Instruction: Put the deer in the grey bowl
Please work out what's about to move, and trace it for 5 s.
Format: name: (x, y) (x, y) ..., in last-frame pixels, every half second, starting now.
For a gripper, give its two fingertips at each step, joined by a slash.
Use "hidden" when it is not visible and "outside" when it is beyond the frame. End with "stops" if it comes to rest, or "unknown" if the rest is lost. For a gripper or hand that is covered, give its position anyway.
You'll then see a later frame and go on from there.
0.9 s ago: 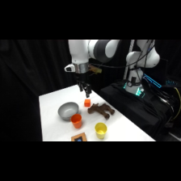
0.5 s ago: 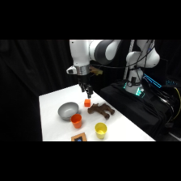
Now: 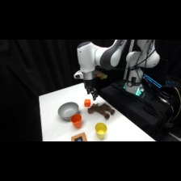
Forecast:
brown plush deer: (101, 110) (101, 110) (101, 110) (101, 110) (101, 110) (100, 109) (95, 103) (86, 97) (74, 95) (66, 97) (64, 102)
robot gripper: (94, 100)/(88, 94) (99, 103)/(93, 97) (101, 108)/(96, 102) (103, 111)/(98, 105) (102, 111)/(99, 107) (101, 111)/(99, 109) (95, 105)/(94, 102) (86, 99)/(85, 96) (74, 96)/(73, 94) (65, 98)/(64, 95) (63, 103)/(62, 99)

